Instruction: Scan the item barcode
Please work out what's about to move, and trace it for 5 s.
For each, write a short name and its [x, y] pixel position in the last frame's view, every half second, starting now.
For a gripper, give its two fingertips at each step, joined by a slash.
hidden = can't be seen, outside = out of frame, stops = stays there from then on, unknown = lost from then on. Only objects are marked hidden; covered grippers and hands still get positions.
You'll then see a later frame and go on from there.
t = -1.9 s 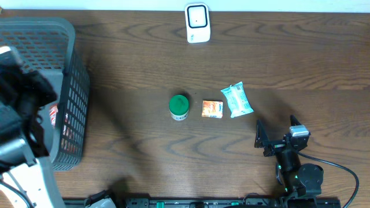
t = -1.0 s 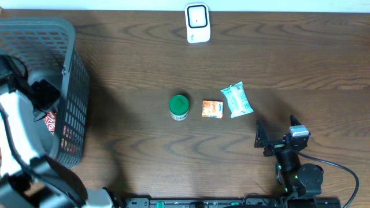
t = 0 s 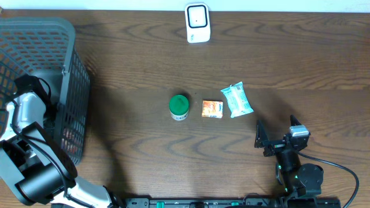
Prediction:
red-brown snack bar: [59, 127] [55, 127] [24, 109] [46, 72] [148, 61] [150, 76] [158, 87] [164, 93] stops
robot's left gripper: [59, 135]/[67, 125] [57, 132]/[58, 131] [18, 104]/[19, 103] [48, 72]/[49, 71] [148, 59]/[149, 59] [153, 73]/[155, 72] [160, 87]/[161, 87] [167, 93]/[170, 93] [149, 86]/[175, 81] [101, 57]/[136, 49] [53, 66]/[94, 51]

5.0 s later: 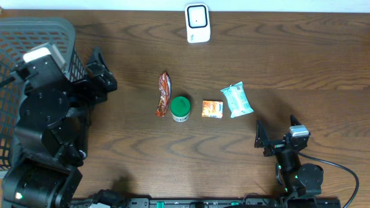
white jar with green lid: [180, 109] [180, 109] [180, 109] [180, 109] [180, 109] [180, 109] [180, 110] [183, 116] [195, 108] [202, 90] hidden
robot's left gripper: [53, 66]/[94, 51] [27, 75]/[72, 57] [15, 91]/[61, 71] outside/[30, 125] outside/[36, 136] [1, 163]/[42, 141] [3, 166]/[44, 144] [3, 166]/[44, 145] [4, 168]/[46, 146] [5, 168]/[46, 146] [6, 171]/[48, 149]
robot's right gripper: [259, 120]/[289, 116] [257, 120]/[285, 115] [240, 94]/[268, 92] [178, 92]/[204, 84] [166, 90]/[196, 91] [163, 100]/[191, 107] [171, 111]/[188, 116] [171, 119]/[188, 122] [187, 112]/[203, 118] [189, 94]/[205, 100] [193, 46]/[210, 46]

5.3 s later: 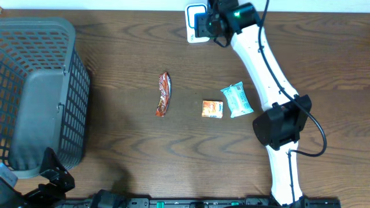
white jar with green lid: hidden hidden hidden hidden hidden hidden [346, 97] [364, 122] [363, 125] stops
robot's right gripper: [197, 25]/[215, 24] [191, 1]/outside [191, 7]/[207, 5] [190, 11]/[207, 9] [211, 9]/[230, 6] [299, 55]/[318, 63] [341, 89]/[355, 103] [363, 112]/outside [362, 115]/[368, 132] [362, 113]/[369, 136] outside

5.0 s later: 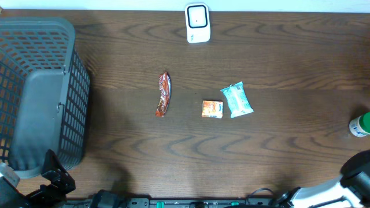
light teal packet: [237, 100] [237, 100] [237, 100] [233, 101] [229, 102] [235, 95] [238, 95] [237, 109] [237, 112] [238, 109] [241, 107]
robot's right gripper: outside [272, 53]/[301, 64] [234, 88]/[254, 95] [233, 96]/[243, 102] [232, 104]/[232, 104] [243, 98]/[243, 98] [244, 95]/[244, 95] [237, 112]/[249, 108] [233, 107]/[241, 107] [231, 131]/[233, 131] [241, 112]/[261, 113]

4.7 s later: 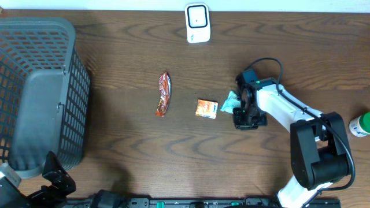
light teal packet: [238, 106] [243, 108] [243, 107] [244, 106] [243, 101] [241, 94] [240, 87] [235, 78] [224, 56] hidden [199, 7]
robot's right gripper: [244, 129]/[245, 129] [235, 105]/[262, 115] [239, 104]/[248, 125] [249, 99]/[254, 123] [249, 103]/[251, 111] [250, 96]/[250, 97] [239, 82]/[240, 82] [231, 83]/[232, 83] [221, 52]/[222, 52] [215, 3]/[216, 2] outside

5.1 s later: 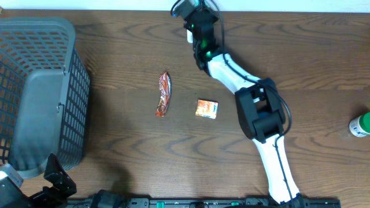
light teal packet: [199, 7] [193, 18] [226, 19] [309, 58] [347, 92] [348, 105] stops
small orange box: [207, 109] [207, 109] [207, 109] [207, 109] [207, 109] [207, 109] [207, 109] [207, 109] [207, 109] [210, 112] [216, 117]
robot's right gripper: outside [193, 11]/[194, 10] [211, 7]/[212, 6] [323, 44]/[325, 43] [352, 89]/[354, 89] [335, 63]/[365, 72] [249, 67]/[276, 75] [198, 100]/[227, 102] [195, 100]/[222, 103] [200, 108]/[218, 110] [206, 119]/[224, 120]

